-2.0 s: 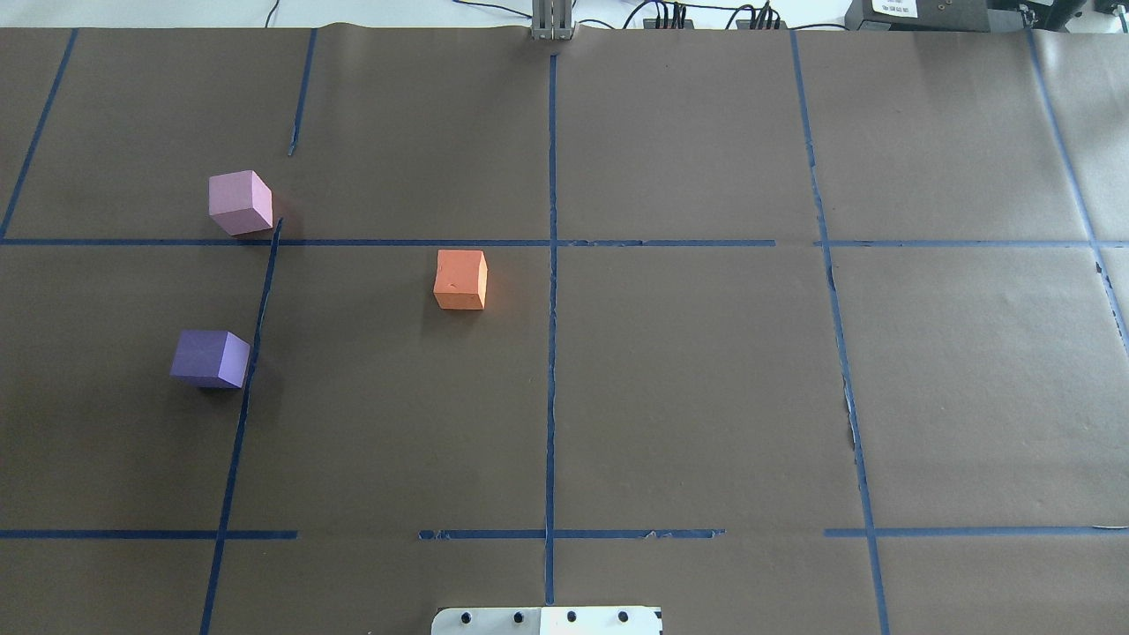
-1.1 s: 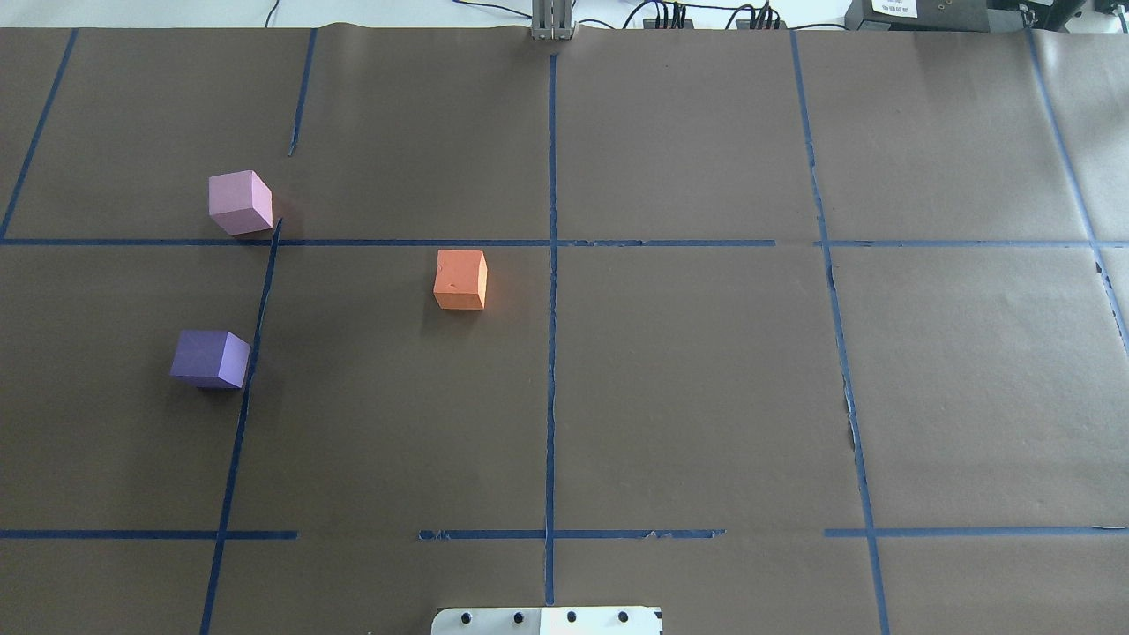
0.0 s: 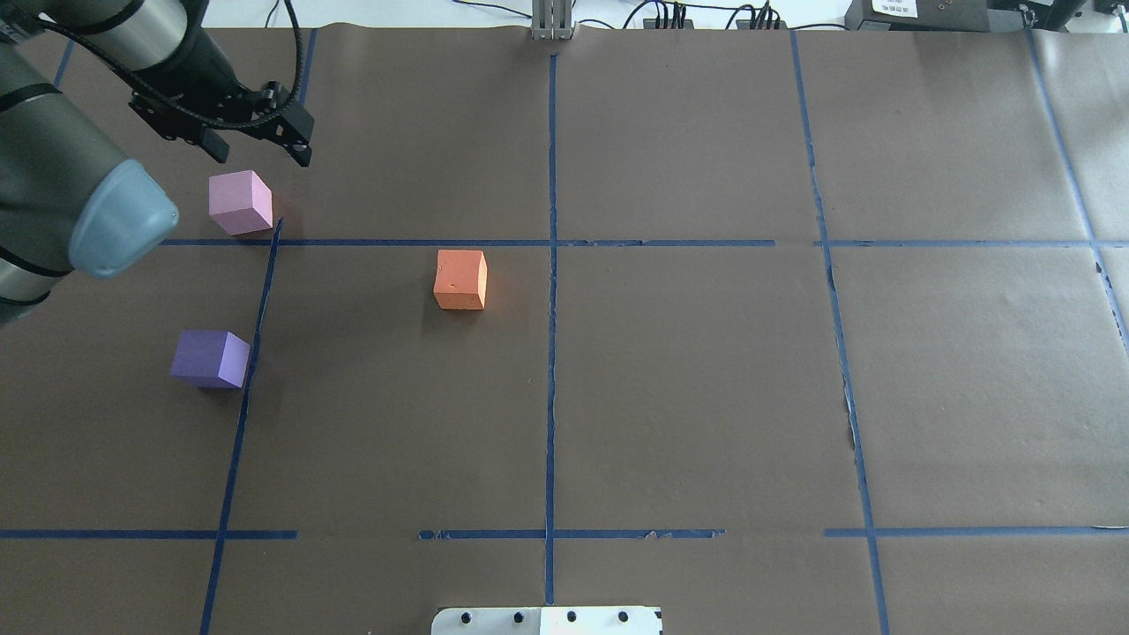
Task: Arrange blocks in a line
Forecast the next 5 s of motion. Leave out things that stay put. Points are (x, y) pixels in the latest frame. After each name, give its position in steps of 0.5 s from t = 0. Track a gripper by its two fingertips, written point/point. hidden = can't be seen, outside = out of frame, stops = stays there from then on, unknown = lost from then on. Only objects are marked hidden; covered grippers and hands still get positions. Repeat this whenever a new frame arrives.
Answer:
orange block: (460, 279) (460, 279) (460, 279) (460, 279) (460, 279) (460, 279) (460, 279) (461, 269) (427, 265) (346, 261) (273, 242)
black robot gripper: (222, 157)/(303, 161) (343, 220)/(424, 221) (402, 263)/(480, 262) (416, 279)/(491, 277) (421, 283)/(494, 281) (426, 287)/(497, 285) (431, 285)/(492, 284) (432, 271)/(490, 271) (397, 263)/(456, 263) (316, 258)/(375, 260) (241, 238)/(299, 243)

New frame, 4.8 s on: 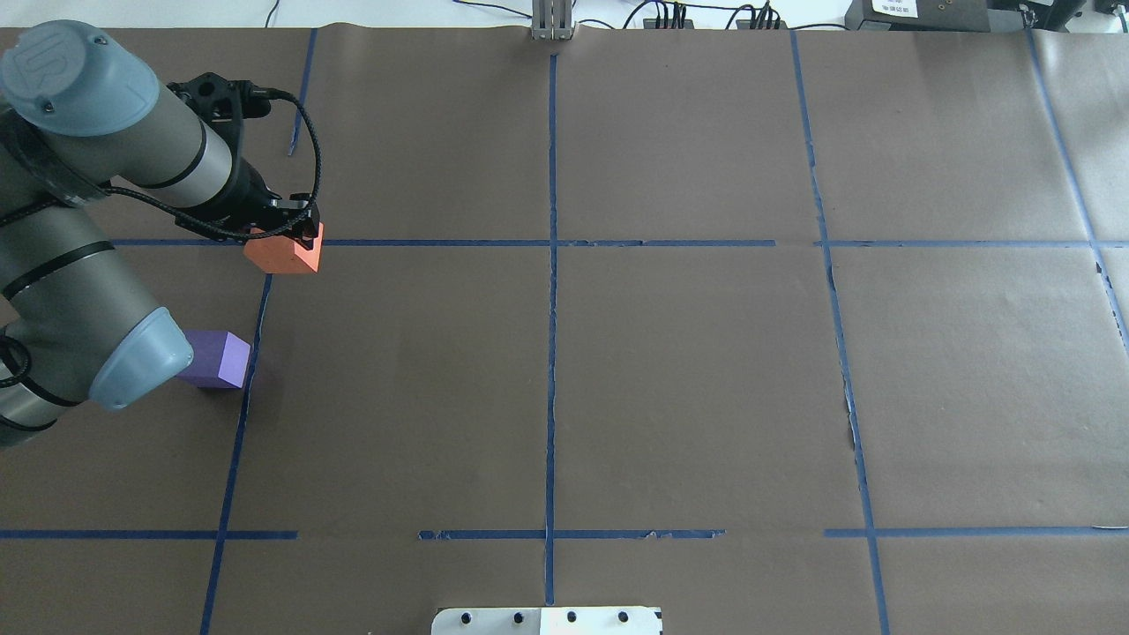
orange block: (284, 243) (251, 241) (230, 249) (223, 256) (217, 265) (220, 274) (222, 278) stops
black robot gripper: (252, 240)/(310, 243) (220, 238)/(278, 244) (198, 248)/(255, 253) (191, 254)/(247, 260) (185, 263)/(241, 269) (188, 272)/(243, 278) (190, 275)/(245, 282) (191, 272)/(253, 277) (191, 268)/(262, 270) outside outside

